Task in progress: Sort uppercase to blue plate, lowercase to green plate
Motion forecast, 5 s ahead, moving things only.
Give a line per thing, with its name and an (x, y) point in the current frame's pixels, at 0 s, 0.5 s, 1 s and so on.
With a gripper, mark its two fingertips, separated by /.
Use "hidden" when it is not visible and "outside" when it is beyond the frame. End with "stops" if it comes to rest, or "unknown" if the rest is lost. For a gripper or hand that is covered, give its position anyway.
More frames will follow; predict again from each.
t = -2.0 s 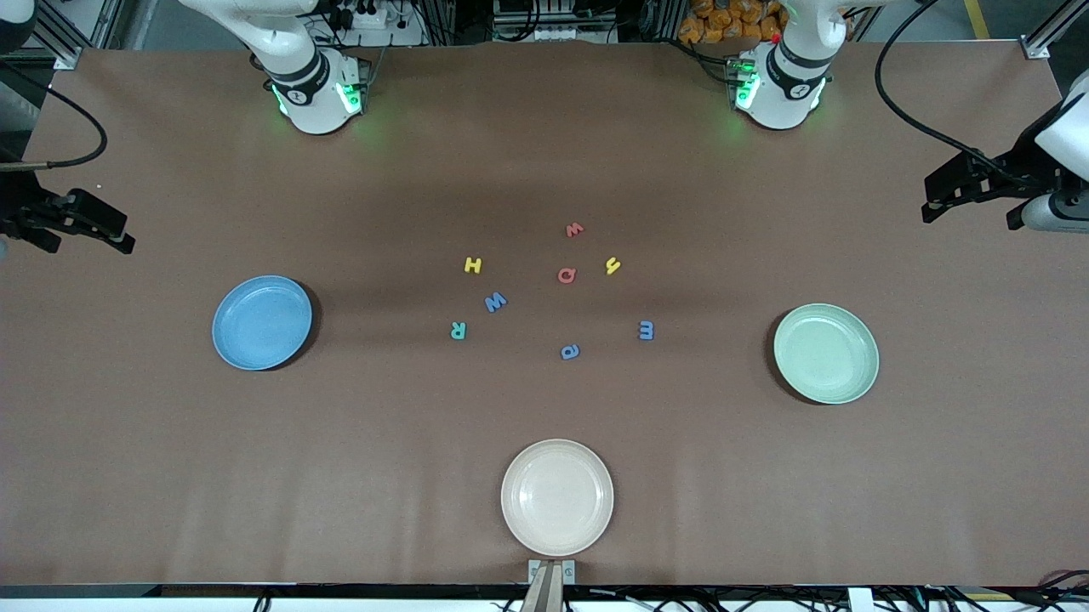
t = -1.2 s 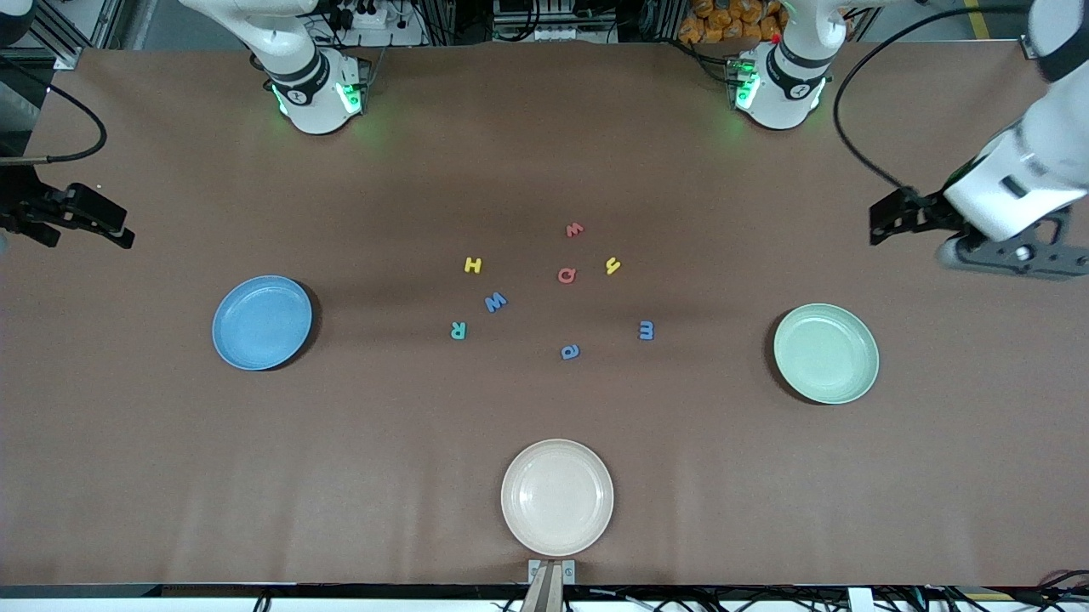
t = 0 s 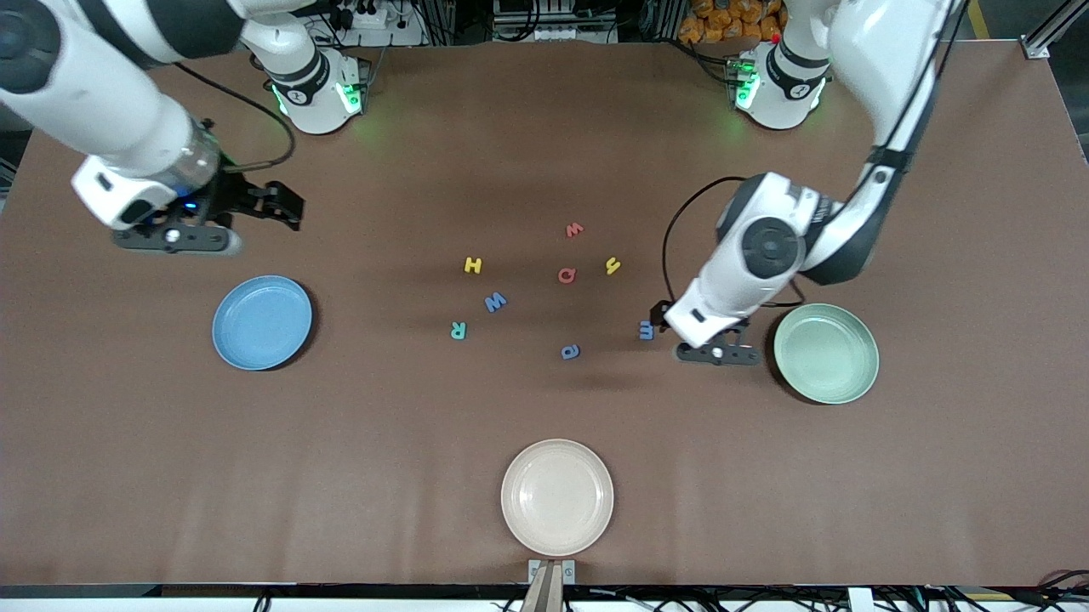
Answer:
blue lowercase letter m: (645, 330) hidden hidden hidden hidden hidden hidden hidden (825, 355) stops
robot's left gripper: (663, 328)/(712, 331) (629, 331)/(675, 332) (626, 332)/(666, 333) (634, 333)/(657, 333) (658, 348)/(671, 348) (765, 360)/(779, 363) (825, 360)/(839, 363) (802, 345)/(841, 352) (687, 299)/(734, 315) (613, 272)/(653, 295) (597, 258)/(633, 281)
robot's right gripper: (233, 224)/(295, 225) (323, 233)/(379, 233) (378, 245)/(428, 245) (429, 249)/(474, 248) (441, 254)/(484, 253) (448, 259)/(489, 259) (454, 262)/(492, 263) (457, 264)/(493, 265) (459, 266)/(490, 268) (463, 267)/(489, 269) (467, 267)/(488, 269)

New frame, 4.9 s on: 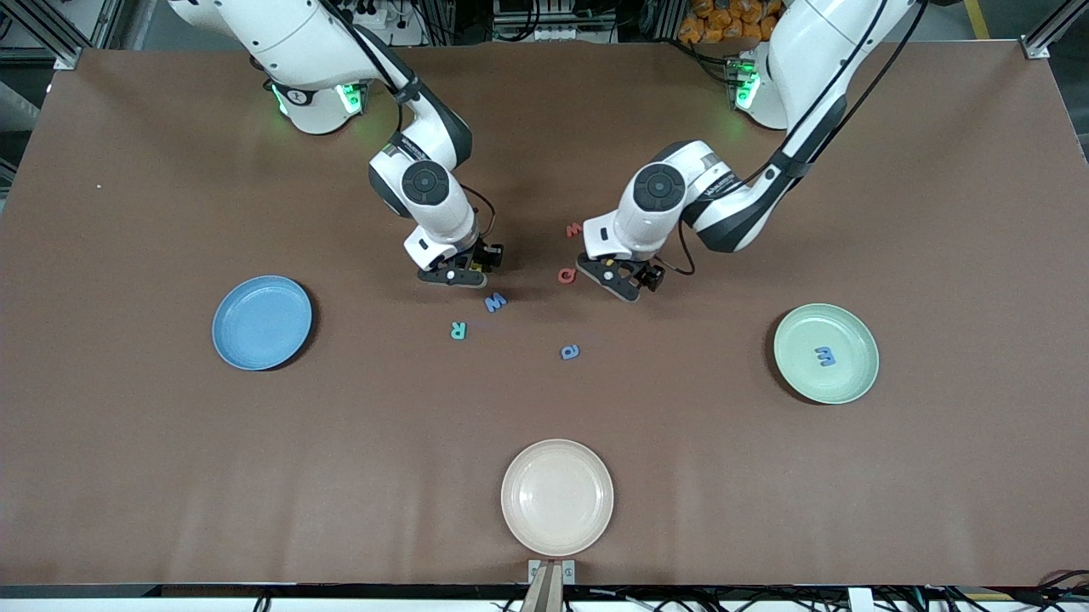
yellow uppercase letter H: (473, 265) (473, 265) (473, 265) (473, 265) (467, 270) (444, 284) hidden hidden hidden hidden hidden
yellow lowercase letter k: hidden (613, 265) (613, 265) (613, 265) hidden hidden hidden (841, 343) stops
robot's left gripper: (601, 260)/(637, 284) (594, 255)/(628, 276) (600, 256)/(620, 269) (610, 268)/(620, 274) (696, 312)/(709, 316) (810, 339)/(824, 341) (803, 346)/(841, 353) (689, 329)/(734, 351) (608, 309)/(650, 336) (584, 317)/(622, 343) (557, 314)/(587, 347)
robot's right gripper: (467, 267)/(488, 269) (471, 268)/(488, 269) (472, 268)/(487, 269) (471, 268)/(487, 269) (465, 270)/(480, 271) (440, 285)/(455, 285) (387, 306)/(403, 303) (310, 328)/(325, 322) (254, 326)/(269, 318) (263, 306)/(276, 299) (262, 299)/(276, 292)

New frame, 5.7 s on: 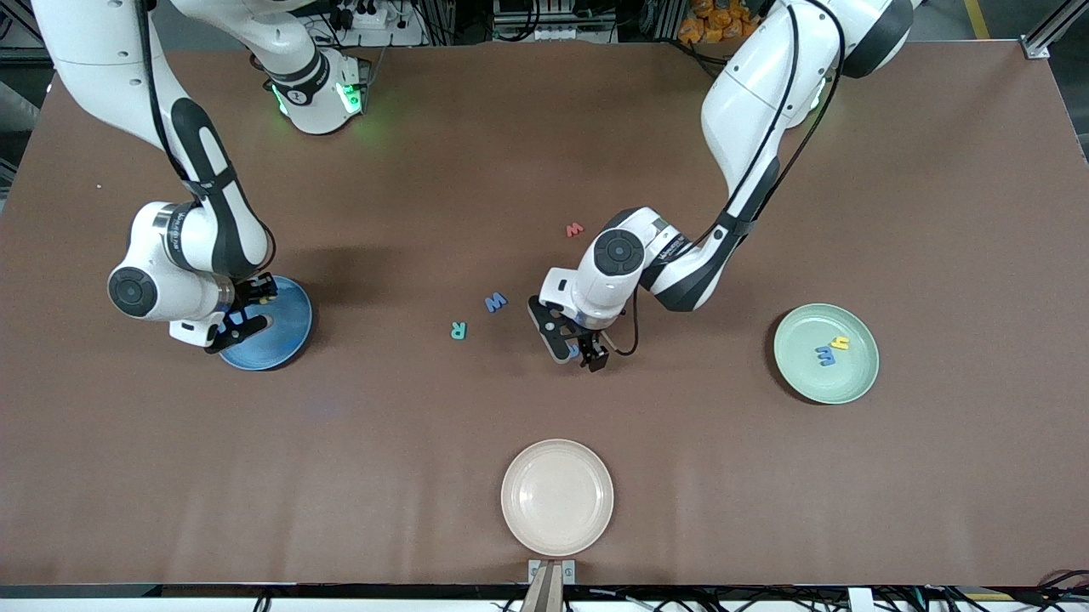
blue lowercase letter g: (570, 352) (570, 352) (570, 352) hidden hidden hidden hidden hidden (815, 338) stops
robot's left gripper: (562, 326)/(583, 363) (561, 333)/(580, 369) (560, 341)/(578, 375) (561, 349)/(574, 373) (574, 363)/(581, 375) (682, 366)/(692, 378) (794, 344)/(805, 353) (808, 337)/(827, 353) (714, 297)/(748, 331) (607, 232)/(638, 266) (571, 216)/(599, 248)
robot's right gripper: (259, 299)/(273, 291) (253, 302)/(278, 289) (253, 300)/(280, 290) (312, 293)/(340, 289) (380, 291)/(408, 292) (426, 298)/(453, 302) (446, 310)/(472, 315) (446, 320)/(472, 324) (447, 325)/(468, 328) (441, 333)/(461, 335) (443, 336)/(458, 338)

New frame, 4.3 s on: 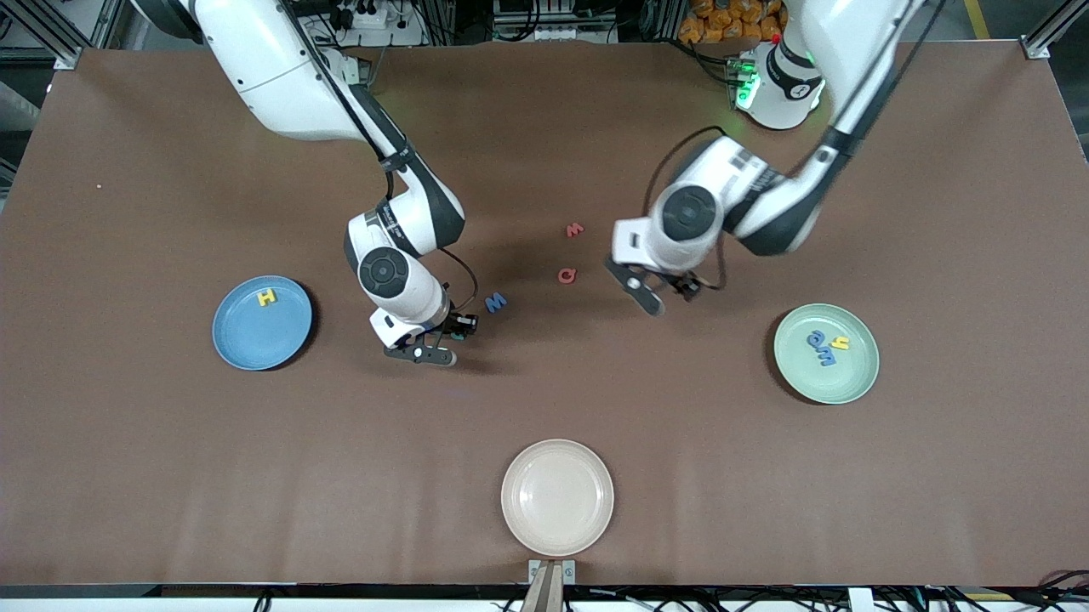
teal uppercase letter R: (458, 330) hidden hidden hidden hidden hidden hidden hidden (272, 326) hidden (272, 326)
red lowercase letter w: (573, 229) (573, 229) (573, 229) (573, 229) (573, 229) (573, 229) hidden hidden hidden hidden (793, 365)
robot's left gripper: (647, 256)/(680, 290) (578, 219)/(607, 252) (570, 211)/(597, 242) (567, 216)/(591, 243) (561, 215)/(584, 240) (564, 222)/(579, 238) (582, 238)/(591, 245) (684, 278)/(698, 283) (816, 321)/(832, 322) (831, 333)/(861, 331) (861, 337)/(920, 331)
robot's right gripper: (445, 329)/(465, 332) (442, 335)/(460, 337) (444, 336)/(458, 338) (444, 336)/(457, 338) (437, 335)/(450, 336) (392, 338)/(405, 337) (330, 330)/(343, 326) (262, 331)/(276, 325) (258, 326)/(278, 317) (282, 316)/(307, 309) (368, 293)/(394, 290)

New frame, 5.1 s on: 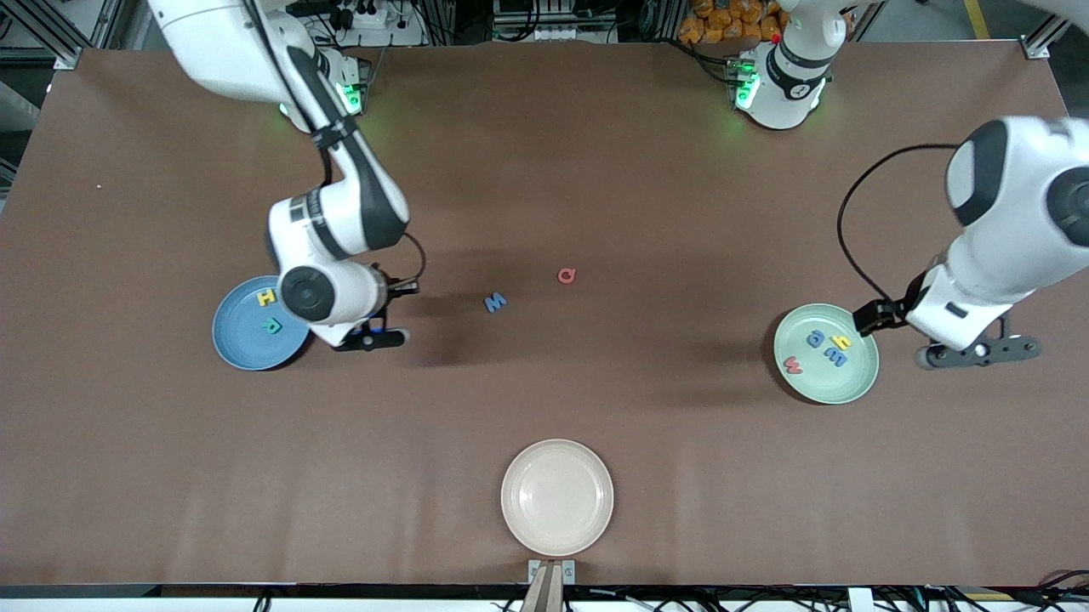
robot's left gripper: (864, 332)/(924, 325) (895, 256)/(965, 247) (908, 196)/(981, 188) (892, 182)/(962, 179) (898, 190)/(969, 189) (894, 219)/(963, 218) (908, 224)/(978, 222) (917, 225)/(987, 221) stops
robot's right gripper: (380, 290)/(407, 287) (453, 279)/(480, 274) (479, 279)/(505, 271) (475, 295)/(509, 281) (480, 305)/(511, 291) (480, 310)/(509, 297) (486, 310)/(506, 300) (482, 313)/(499, 305) (443, 324)/(460, 315) (359, 342)/(376, 331) (269, 339)/(285, 325)

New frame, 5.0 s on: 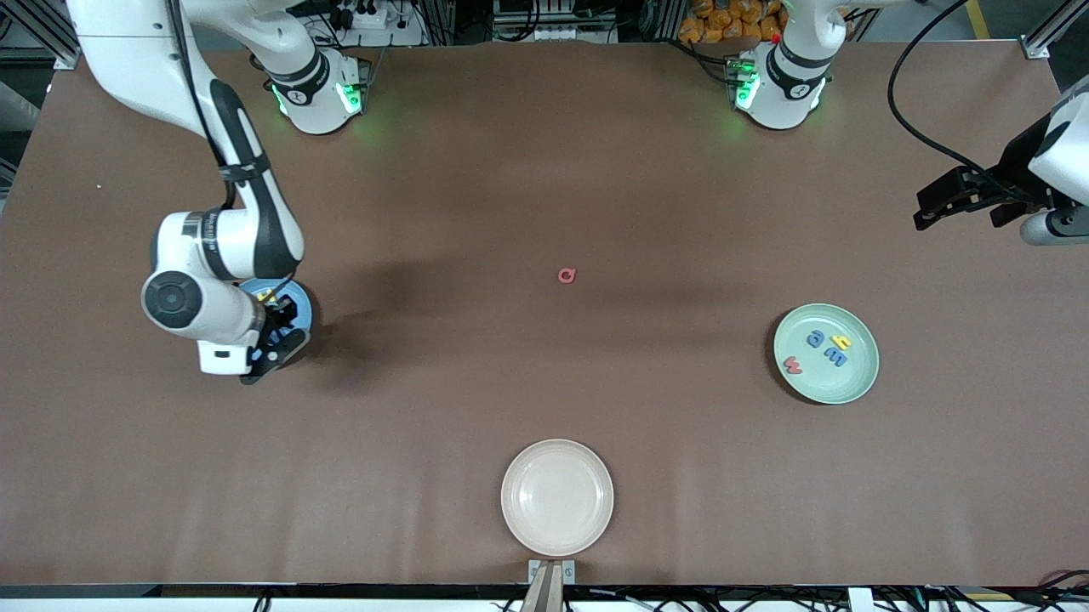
robot's right gripper: (272, 339)/(288, 326) (281, 317)/(297, 305) (279, 317)/(300, 301) (293, 317)/(323, 299) (375, 300)/(409, 288) (484, 263)/(519, 262) (518, 255)/(551, 262) (541, 262)/(571, 275) (546, 268)/(575, 282) stops

